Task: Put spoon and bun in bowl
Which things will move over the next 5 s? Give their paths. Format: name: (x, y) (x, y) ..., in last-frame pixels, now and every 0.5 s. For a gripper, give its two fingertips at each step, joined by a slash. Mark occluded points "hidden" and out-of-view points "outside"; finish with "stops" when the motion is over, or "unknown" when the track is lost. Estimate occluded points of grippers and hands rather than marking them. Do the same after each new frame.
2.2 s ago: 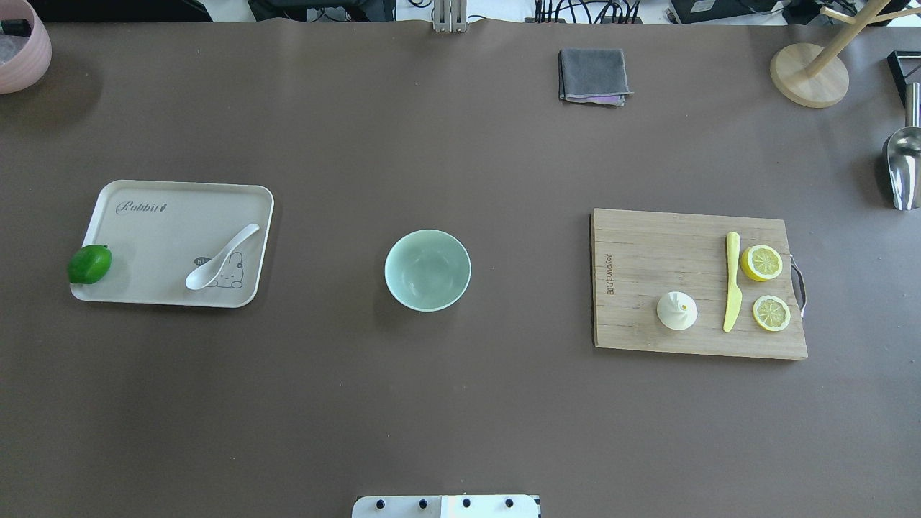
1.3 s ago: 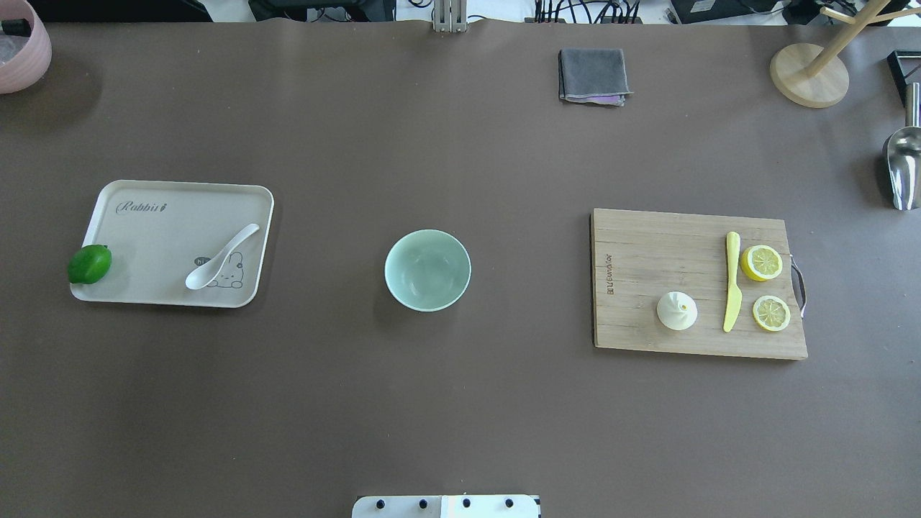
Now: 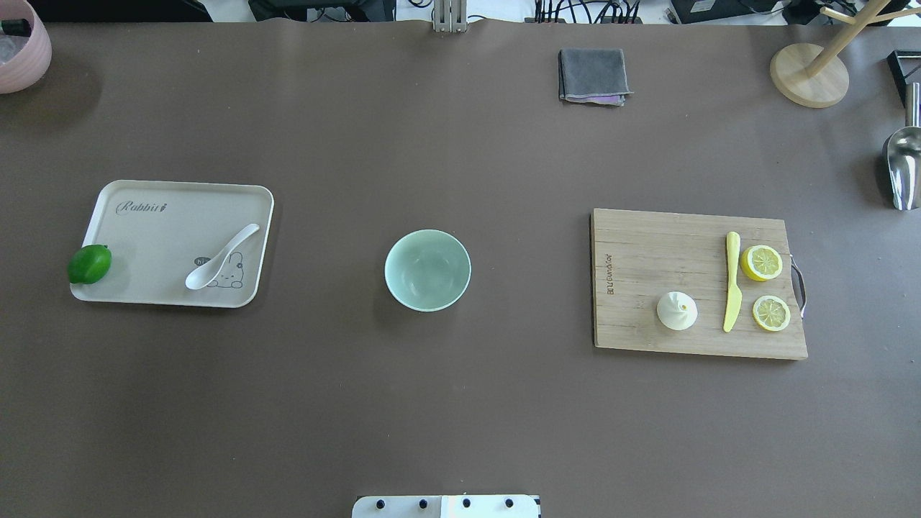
robot's left gripper: outside outside outside outside (27, 152)/(70, 175) (144, 187)/(182, 212) (196, 210)/(232, 234) (210, 232)/(243, 255) (216, 240)/(241, 258) (220, 244)/(242, 260) (220, 246)/(241, 262)
robot's right gripper: outside outside outside outside outside outside outside (899, 189)/outside (870, 189)/(907, 175) (861, 193)/(898, 179) (853, 196)/(889, 181)

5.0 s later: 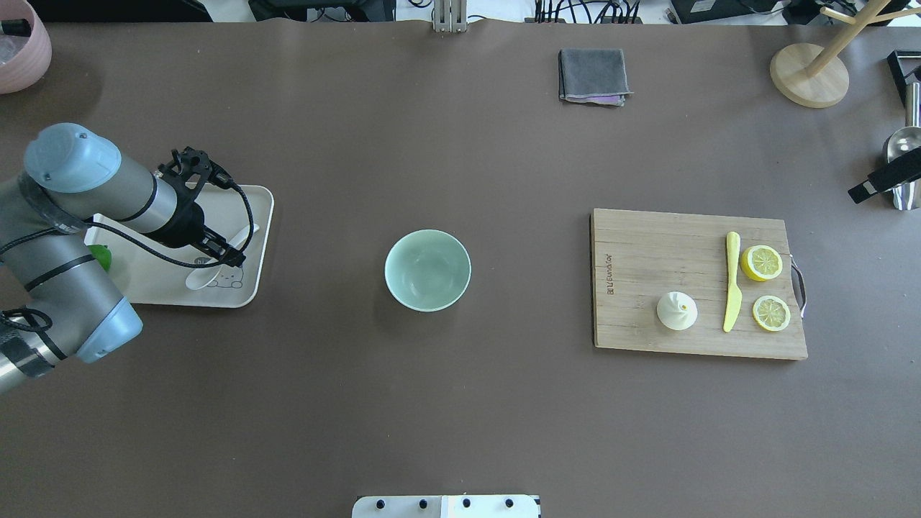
white ceramic spoon: (219, 259) (219, 258) (220, 256) (234, 215) (282, 188) (320, 178) (335, 186) (365, 204) (405, 238) (422, 256) (424, 259)
white steamed bun: (676, 311) (676, 311) (676, 311) (676, 311) (676, 311) (676, 311) (675, 311) (668, 308) (665, 294) (653, 285) (602, 270)
robot's left gripper: (221, 246)/(241, 261) (227, 252)/(236, 258) (229, 244)/(235, 248) (239, 205)/(247, 207) (287, 175)/(296, 175) (326, 171)/(335, 170) (337, 178)/(346, 178) (365, 193)/(374, 193) (406, 231)/(415, 230) (419, 244)/(429, 244) (380, 218)/(429, 218)
robot's right gripper: (853, 197)/(889, 181) (843, 196)/(878, 180) (826, 192)/(862, 177) (732, 191)/(781, 188) (663, 246)/(716, 244) (651, 295)/(701, 291) (659, 311)/(693, 308) (663, 307)/(674, 306) (662, 292)/(673, 291) (651, 283)/(659, 283) (605, 266)/(613, 266)

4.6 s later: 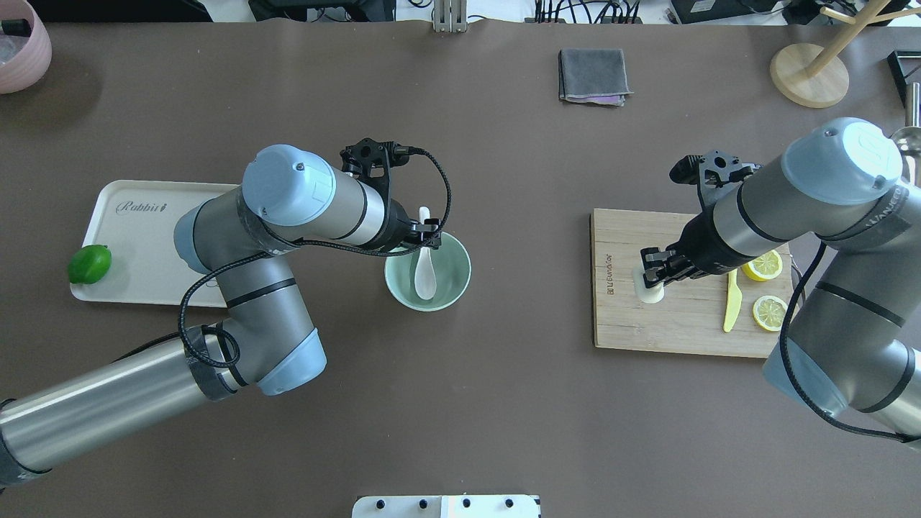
white steamed bun: (649, 283) (590, 267) (525, 257) (472, 249) (442, 253) (419, 263) (432, 281) (442, 280) stops
robot's left gripper: (415, 243)/(434, 243) (361, 203)/(410, 204) (223, 151)/(272, 165) (111, 135)/(164, 152) (37, 135)/(95, 151) (9, 132)/(68, 148) outside/(56, 145) outside/(44, 156) outside/(15, 154) outside outside
robot's right gripper: (645, 280)/(653, 280) (590, 263)/(598, 263) (522, 254)/(530, 254) (471, 246)/(479, 246) (440, 247)/(448, 247) (415, 247)/(431, 248) (406, 250)/(461, 252) (524, 233)/(583, 226) (677, 187)/(738, 184) (858, 180)/(917, 176) outside

